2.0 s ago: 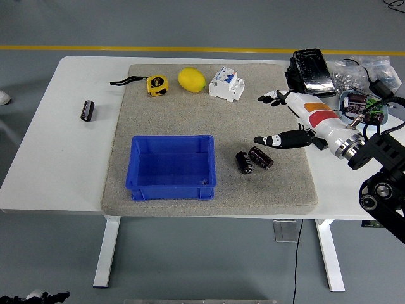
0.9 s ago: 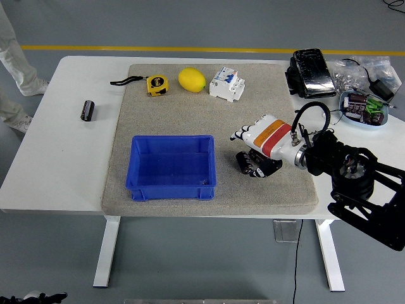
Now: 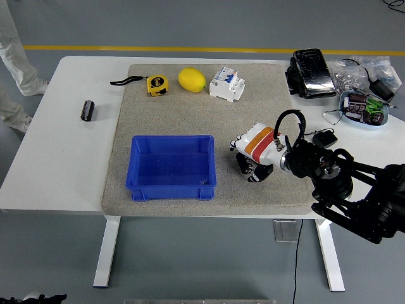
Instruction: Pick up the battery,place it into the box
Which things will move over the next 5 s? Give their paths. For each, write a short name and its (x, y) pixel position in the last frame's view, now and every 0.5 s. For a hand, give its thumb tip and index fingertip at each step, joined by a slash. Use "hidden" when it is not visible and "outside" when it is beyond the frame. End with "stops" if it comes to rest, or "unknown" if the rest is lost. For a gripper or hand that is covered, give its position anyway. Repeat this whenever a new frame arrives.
black cylindrical battery: (244, 163) (244, 163) (244, 163) (243, 165) (241, 161) (234, 152) (208, 144) (186, 166) (178, 166) (162, 172) (153, 177)
right robot hand: (248, 180)/(230, 149) (247, 181)/(232, 149) (246, 173)/(238, 148) (245, 174)/(236, 151) (244, 172)/(234, 147) (239, 163)/(227, 138) (215, 156)/(201, 130) (197, 174)/(175, 148) (206, 166)/(177, 132) (237, 159)/(212, 130) (255, 163)/(231, 136)

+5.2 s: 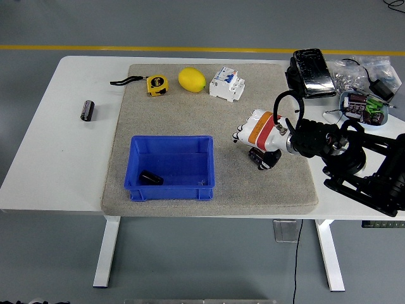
black cylindrical battery: (151, 179) (159, 169) (162, 165) (158, 171) (154, 175) (160, 167) (159, 168) (153, 176) (155, 174) stops
dark brown cylindrical battery: (261, 158) (261, 158) (260, 158) (259, 157) (252, 153) (219, 143) (180, 160) (179, 162) (182, 164) (178, 168) (178, 167)
right robot hand: (259, 168)/(235, 141) (266, 173)/(241, 148) (267, 169)/(244, 149) (266, 166)/(244, 149) (260, 161)/(237, 146) (229, 152)/(204, 136) (192, 166)/(161, 150) (195, 159)/(156, 135) (206, 135)/(175, 95) (229, 100)/(227, 48) (288, 77)/(280, 52)

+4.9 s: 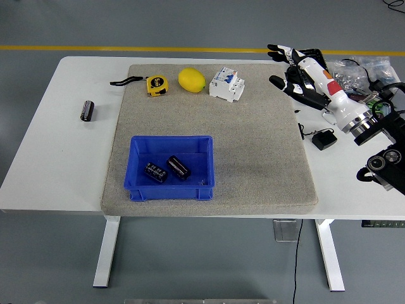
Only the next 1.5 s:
right robot hand: (270, 79)/(268, 46) (344, 79)/(318, 74) (359, 102)/(335, 93) (404, 82)/(396, 72)

